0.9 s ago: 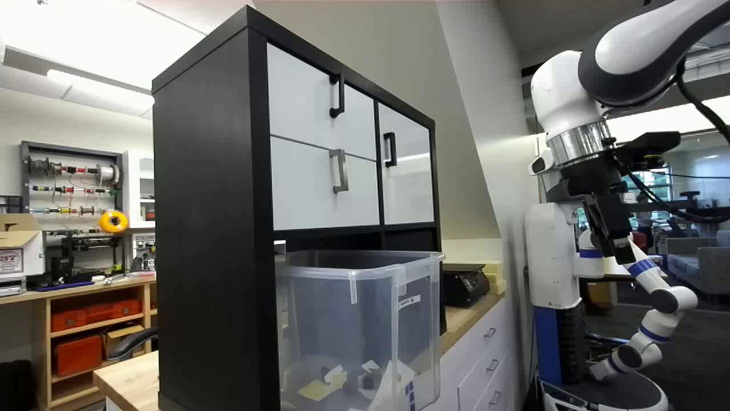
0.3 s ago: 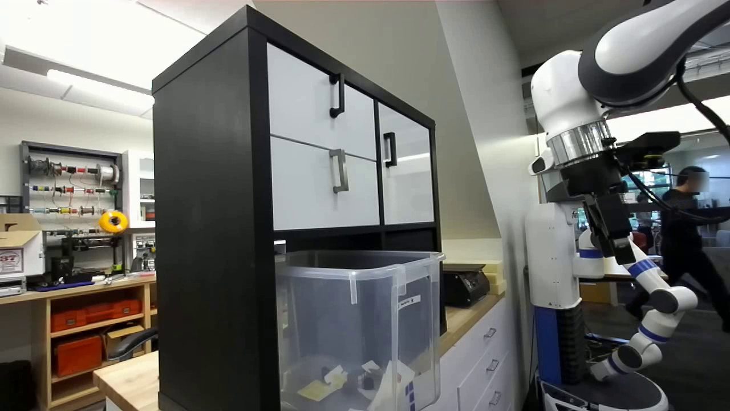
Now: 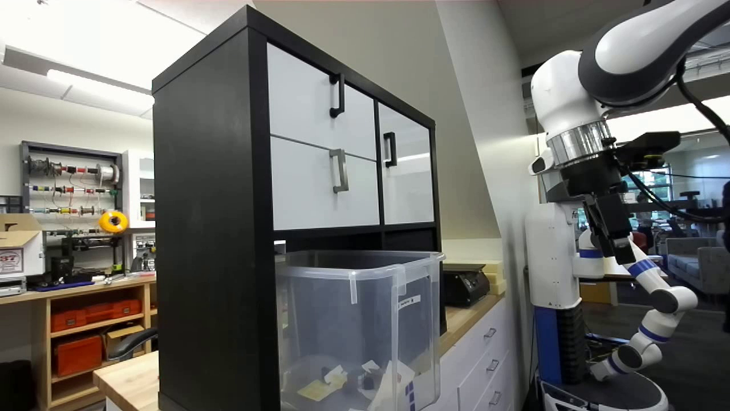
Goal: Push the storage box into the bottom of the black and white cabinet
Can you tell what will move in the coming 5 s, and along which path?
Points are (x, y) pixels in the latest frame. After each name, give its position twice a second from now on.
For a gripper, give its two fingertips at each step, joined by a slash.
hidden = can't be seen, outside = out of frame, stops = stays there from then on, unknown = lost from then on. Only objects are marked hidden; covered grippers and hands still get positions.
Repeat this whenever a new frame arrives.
clear plastic storage box: (348, 336) (348, 336) (348, 336) (348, 336) (348, 336) (348, 336) (348, 336) (339, 335) (325, 334) (308, 333) (298, 332)
gripper: (610, 255)/(625, 263) (610, 255)/(625, 263) (582, 260)/(594, 268) (543, 273)/(544, 286) (498, 287)/(485, 302) (467, 308)/(450, 328) (438, 306)/(415, 323) (418, 314)/(394, 331) (396, 313)/(370, 331) (377, 311)/(349, 329) (364, 310)/(336, 329)

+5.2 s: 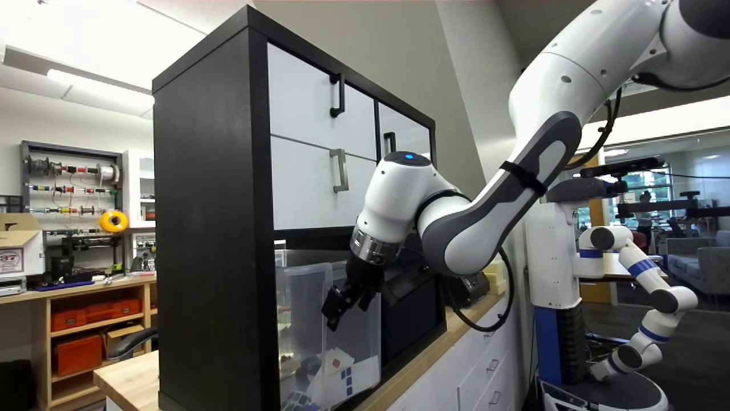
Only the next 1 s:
gripper: (361, 310)/(332, 329) (357, 311)/(329, 331) (394, 328)/(367, 347)

